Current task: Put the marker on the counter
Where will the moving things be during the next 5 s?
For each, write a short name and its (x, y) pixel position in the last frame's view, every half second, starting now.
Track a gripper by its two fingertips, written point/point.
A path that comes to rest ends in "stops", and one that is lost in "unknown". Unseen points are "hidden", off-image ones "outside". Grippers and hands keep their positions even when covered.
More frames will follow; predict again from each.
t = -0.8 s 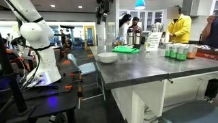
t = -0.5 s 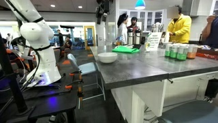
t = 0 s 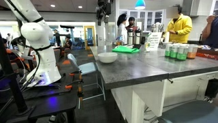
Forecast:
white marker: hidden hidden hidden hidden hidden hidden hidden hidden (108, 52) (110, 45) (115, 47)
gripper: (106, 23)/(100, 26) (111, 35)/(102, 36) (111, 45)/(101, 45) (110, 50)/(100, 49) (111, 54)/(101, 53) (112, 58)/(103, 57) (113, 60)/(106, 59) (111, 60)/(109, 60) (110, 56)/(108, 56) (110, 46)/(108, 46) (117, 46)/(115, 46)

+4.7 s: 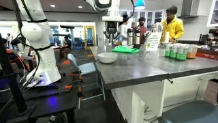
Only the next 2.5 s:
white marker: (111, 42) (117, 50) (124, 57) (127, 64) (127, 67) (128, 67)
gripper: (112, 44)/(110, 44) (120, 49)/(118, 49) (127, 58)/(124, 58) (128, 65)/(125, 65) (131, 66)/(126, 66) (135, 58)/(123, 59)

